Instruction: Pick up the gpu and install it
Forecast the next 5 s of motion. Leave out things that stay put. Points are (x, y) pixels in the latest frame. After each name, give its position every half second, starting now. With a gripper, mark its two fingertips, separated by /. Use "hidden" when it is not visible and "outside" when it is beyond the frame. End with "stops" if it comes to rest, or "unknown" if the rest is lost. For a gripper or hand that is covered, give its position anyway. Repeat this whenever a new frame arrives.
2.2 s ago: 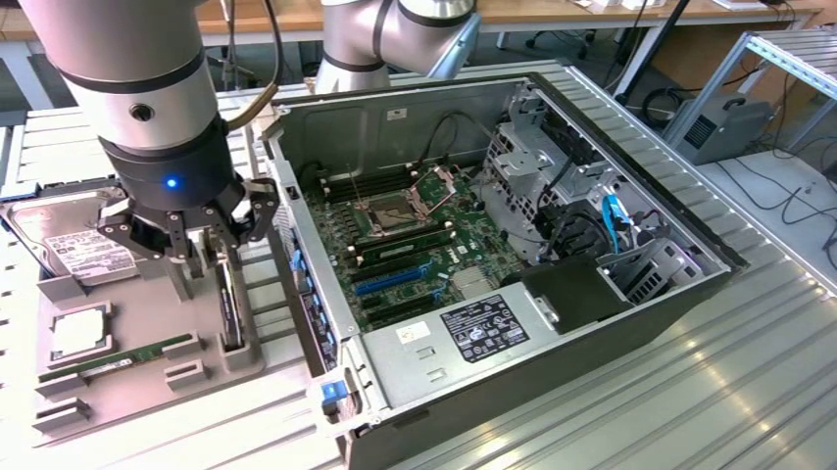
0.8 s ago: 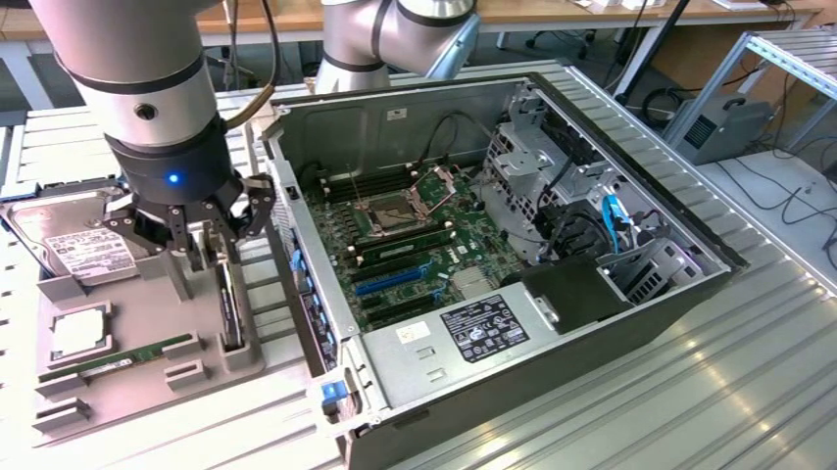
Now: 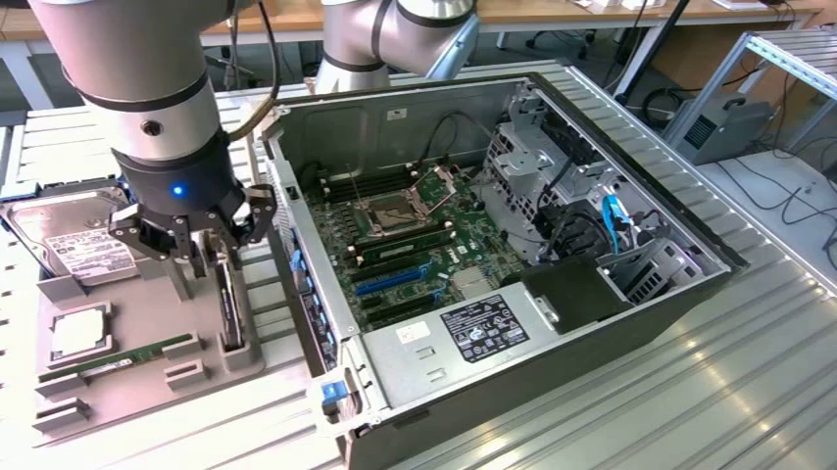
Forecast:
gripper: (236, 263)/(203, 270) (237, 267)/(204, 274) (238, 270)/(206, 277) (239, 273)/(207, 280) (240, 276)/(208, 283) (240, 278)/(209, 285) (241, 280)/(209, 287) (241, 281)/(210, 288) (241, 282)/(210, 289) (236, 284)/(216, 288) (235, 285)/(218, 288)

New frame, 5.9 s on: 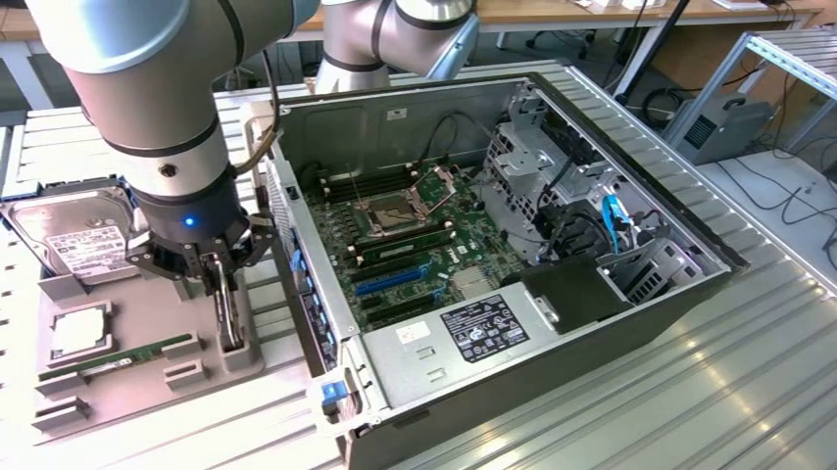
graphics card: (226, 296) (225, 291) (223, 287) (221, 282) (220, 277) (220, 275) stops
gripper: (235, 285)/(218, 288) (235, 283)/(218, 286) (234, 280)/(217, 284) (231, 270)/(213, 274) (228, 262)/(210, 266) (227, 258)/(209, 261) (226, 256)/(208, 260) stops

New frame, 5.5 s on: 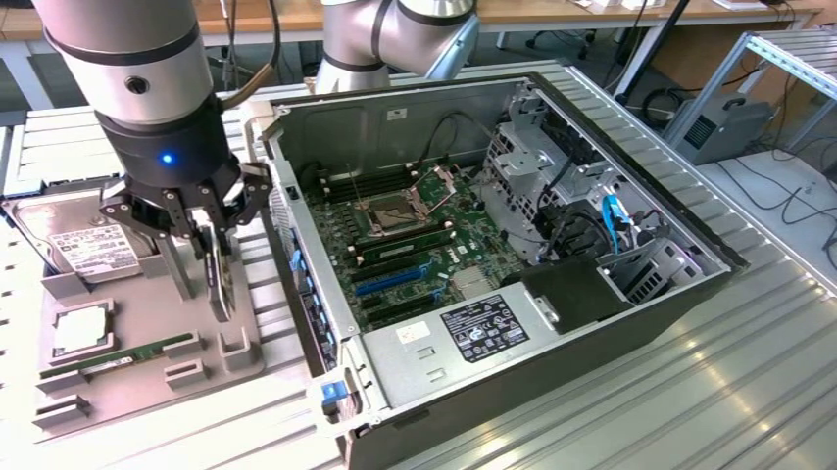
graphics card: (217, 269) (216, 267) (216, 266) (216, 264) (215, 262) (215, 260) (214, 258) stops
gripper: (224, 249)/(206, 252) (224, 247)/(205, 251) (223, 246)/(205, 249) (223, 244)/(204, 247) (222, 242)/(203, 245) (221, 239)/(202, 243) (221, 237)/(202, 241) (220, 235)/(201, 239) (220, 233)/(200, 237) stops

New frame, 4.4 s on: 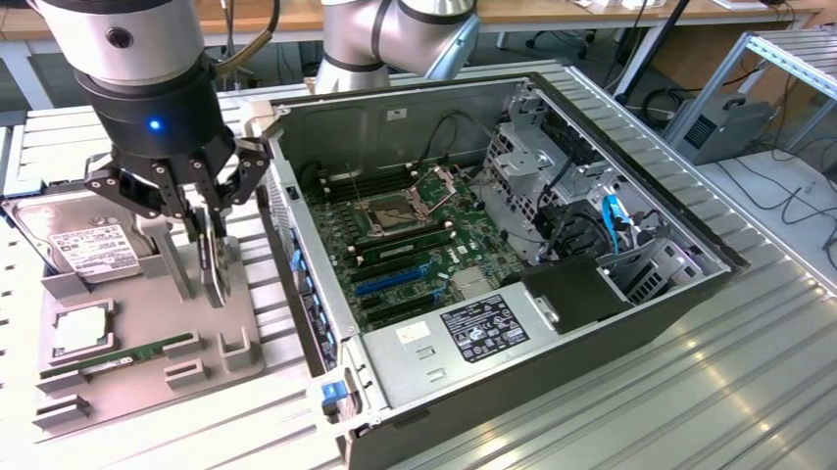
graphics card: (213, 253) (213, 252) (213, 254) (213, 256) (213, 257) (213, 255) (211, 251) (210, 247) (208, 242) (207, 238) (205, 232)
gripper: (219, 231)/(199, 235) (218, 229)/(198, 232) (219, 231)/(199, 234) (220, 235)/(200, 239) (220, 235)/(200, 239) (219, 234)/(199, 237) (218, 229)/(197, 233) (216, 224)/(196, 228) (214, 218)/(193, 221) (213, 213)/(191, 216) (211, 207)/(189, 211)

